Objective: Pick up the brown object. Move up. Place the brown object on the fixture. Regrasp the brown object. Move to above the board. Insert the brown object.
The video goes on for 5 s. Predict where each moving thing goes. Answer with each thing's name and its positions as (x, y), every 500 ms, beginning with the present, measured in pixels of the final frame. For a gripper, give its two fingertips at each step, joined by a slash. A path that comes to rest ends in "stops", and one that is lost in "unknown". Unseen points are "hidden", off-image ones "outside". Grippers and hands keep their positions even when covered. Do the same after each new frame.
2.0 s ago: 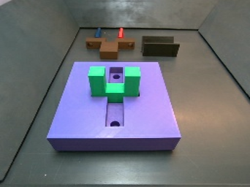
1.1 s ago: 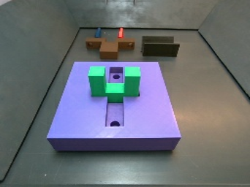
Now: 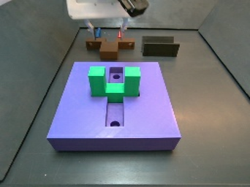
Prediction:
brown T-shaped block: (110, 47) (110, 47) (110, 47) (110, 47) (110, 47) (109, 47) (108, 48) (108, 48) (107, 45) (106, 36) (115, 28)
gripper: (121, 39)/(96, 40) (124, 49)/(100, 50) (121, 51)/(97, 51) (121, 54)/(98, 53) (119, 55)/(96, 55) (118, 56)/(95, 56) (112, 56)/(101, 56) (112, 56)/(101, 56) (112, 56)/(101, 56) (112, 45)/(100, 44) (120, 37)/(108, 37)

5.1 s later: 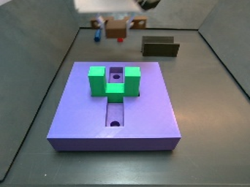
brown T-shaped block: (118, 26) (132, 23) (144, 25) (153, 25) (157, 29) (161, 35) (163, 38) stops
gripper: (124, 34)/(111, 34) (136, 29)/(124, 29) (148, 30)/(136, 29) (159, 26)/(147, 26) (167, 32)/(155, 32) (173, 39)/(162, 39) (171, 40)/(159, 40) (178, 39)/(153, 40) (186, 21)/(159, 24) (193, 16)/(166, 20) (198, 13)/(170, 18)

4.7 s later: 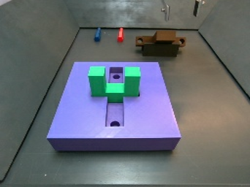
gripper: (195, 15)/(168, 19) (199, 11)/(171, 17) (201, 6)/(172, 13) (205, 3)/(176, 9) (203, 7)/(174, 9) (198, 13)/(171, 15) (190, 20)/(164, 22) (184, 26)/(158, 26) (179, 31)/(154, 30) (175, 35)/(152, 34) (172, 38)/(149, 37)

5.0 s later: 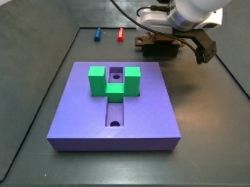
brown T-shaped block: (161, 38) (161, 38) (158, 38) (157, 37) (156, 36) (156, 36) (162, 7) hidden hidden hidden (127, 0)
gripper: (172, 38)/(149, 37) (171, 40)/(148, 39) (167, 40)/(153, 40) (165, 39)/(155, 38) (165, 40)/(155, 39) (165, 40)/(154, 39) (173, 1)/outside outside outside outside outside

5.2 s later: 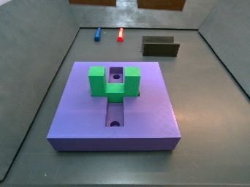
brown T-shaped block: (127, 0) (128, 14) (130, 24) (132, 25) (132, 27) (130, 32) (127, 38) (122, 46) (120, 50) (116, 55) (113, 60)
gripper: outside outside outside/(122, 3) (143, 5)/(120, 6) (141, 8)/(119, 7) (138, 11)/(120, 8) (127, 22)/(115, 16) (117, 31)/(112, 23) (113, 32)/(110, 23) (113, 38)/(111, 29) (108, 41)/(111, 32)

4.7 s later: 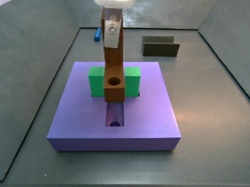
brown T-shaped block: (114, 57) (113, 62) (112, 68) (111, 73) (112, 79) (112, 84) (113, 87) (114, 87) (115, 88) (114, 89) (113, 91)
gripper: (111, 40)/(111, 31) (108, 44)/(111, 35) (110, 48)/(112, 38) (109, 58)/(111, 48) (109, 61)/(111, 50) (110, 69)/(112, 58) (110, 73)/(112, 62) (113, 72)/(114, 61) (113, 74)/(114, 63) (111, 75)/(112, 64) (108, 77)/(110, 65)

